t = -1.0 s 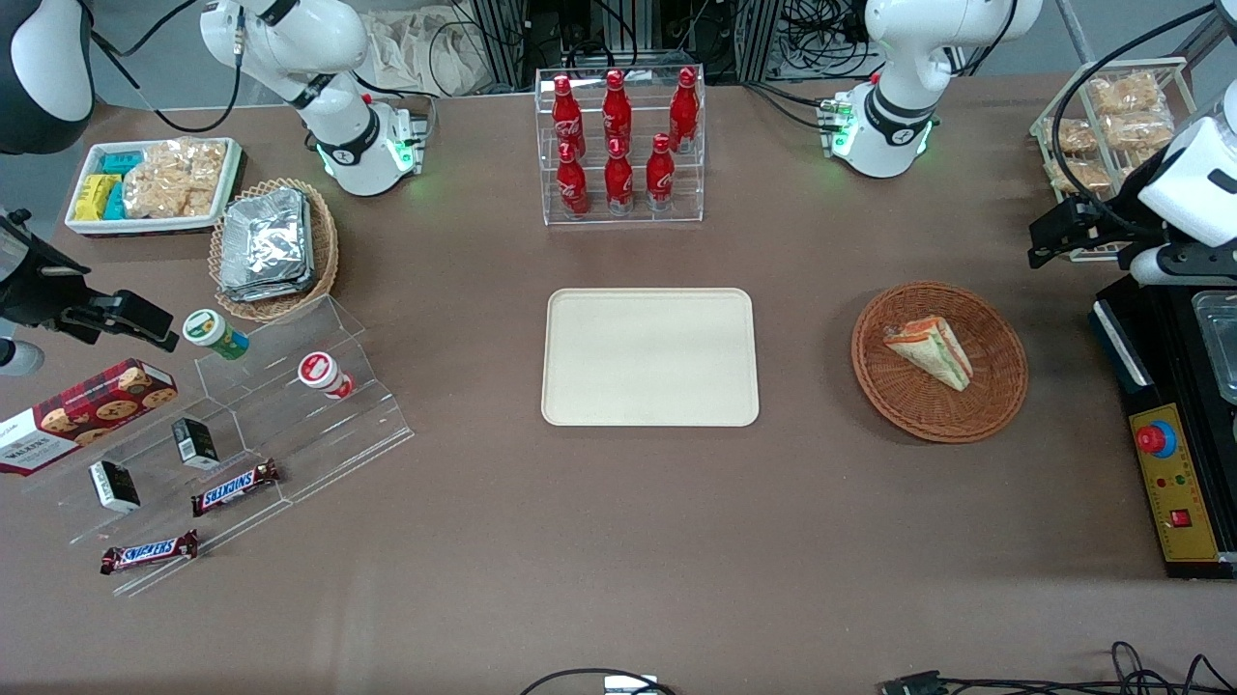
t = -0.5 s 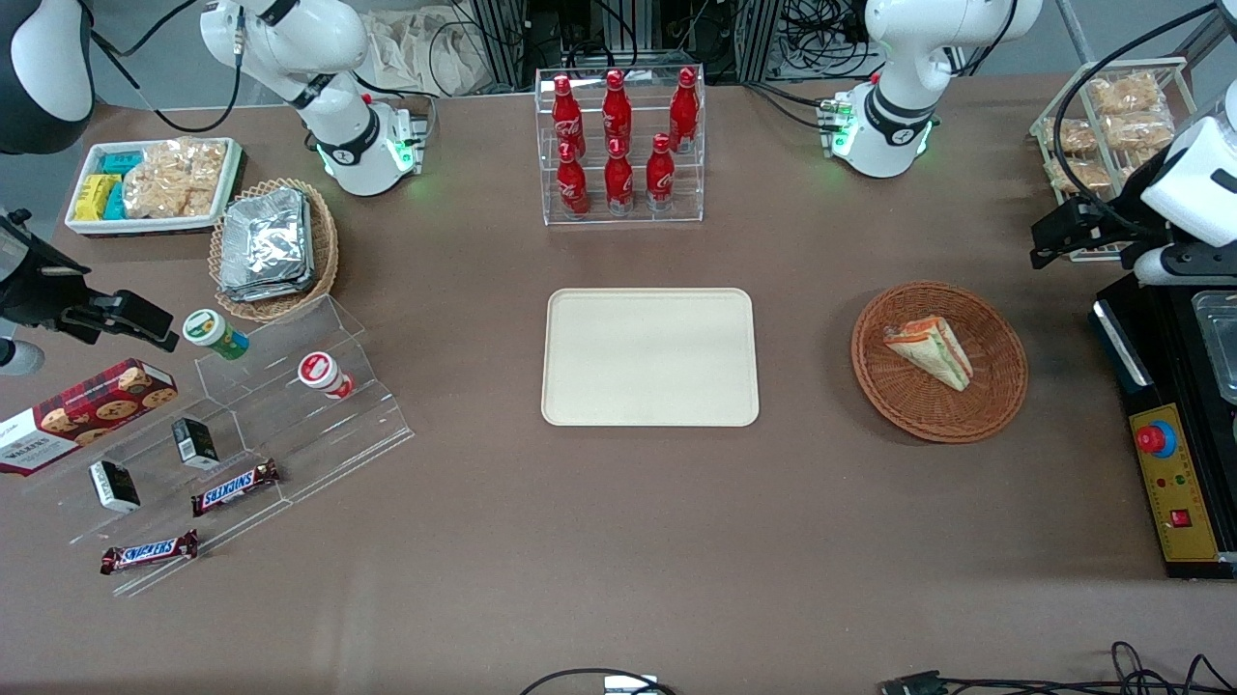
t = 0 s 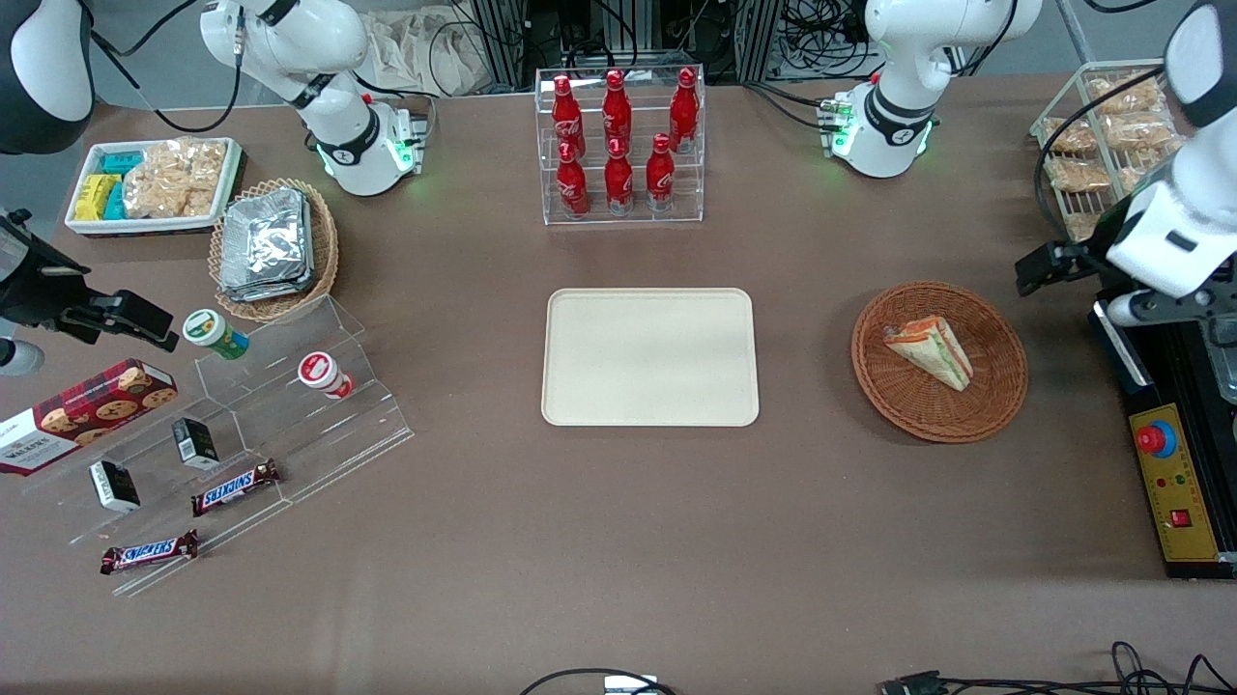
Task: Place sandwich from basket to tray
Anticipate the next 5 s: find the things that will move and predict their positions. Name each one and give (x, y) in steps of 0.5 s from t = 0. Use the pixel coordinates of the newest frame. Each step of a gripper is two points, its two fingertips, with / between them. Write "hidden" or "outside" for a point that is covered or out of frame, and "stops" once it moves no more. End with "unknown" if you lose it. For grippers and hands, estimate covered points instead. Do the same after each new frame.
wrapped triangular sandwich: (932, 351) (932, 351) (932, 351) (932, 351) (932, 351) (932, 351) (935, 351) (939, 347) (947, 334) (938, 334) (877, 332)
gripper: (1022, 290)/(1097, 281) (972, 317)/(1029, 296) (945, 328)/(990, 301) (938, 334)/(977, 305) (930, 344)/(965, 315) (918, 353)/(952, 324) (924, 349)/(939, 336) (928, 339)/(936, 334) (947, 317)/(957, 316) (963, 313)/(974, 314) (880, 302)/(891, 305)

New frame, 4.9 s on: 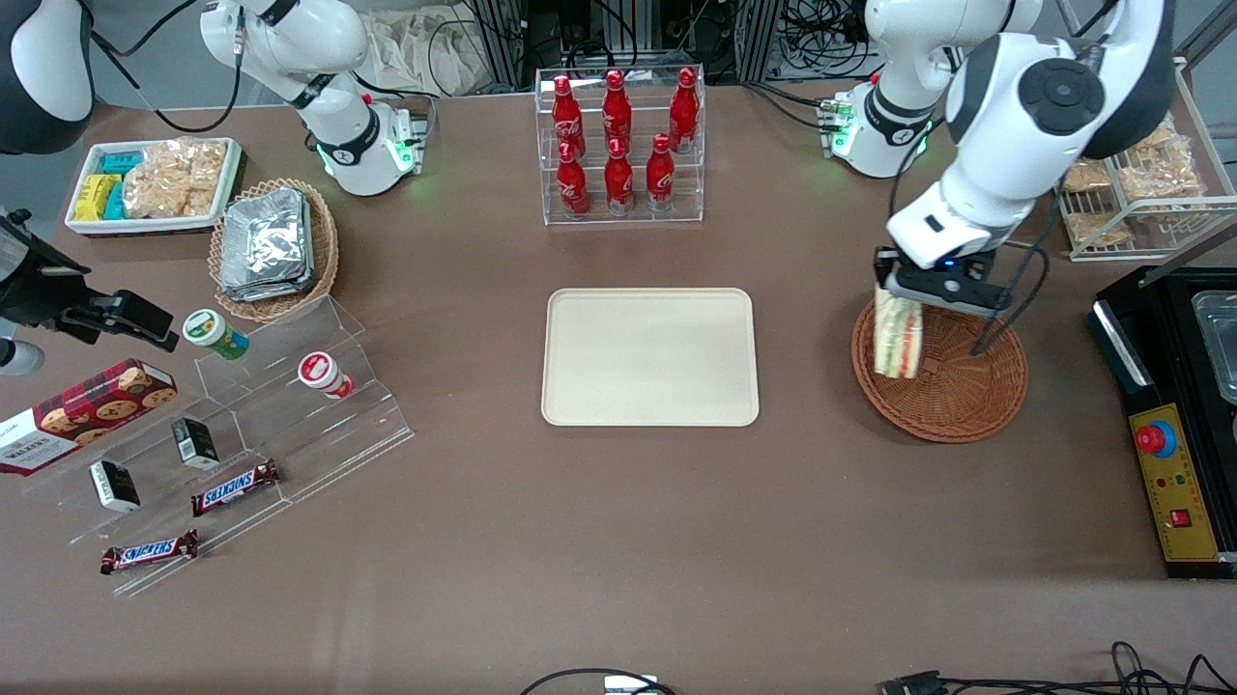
wrapped triangular sandwich: (897, 332) (780, 334) (731, 345) (717, 350) stops
gripper: (899, 304)/(911, 306) (776, 300)/(786, 302) (727, 312)/(737, 314) (707, 322)/(715, 325) (706, 328)/(715, 330) (706, 330)/(715, 331) (702, 330)/(724, 334) (687, 344)/(739, 349) (731, 392)/(789, 381) (818, 413)/(880, 390) (870, 396)/(938, 378)

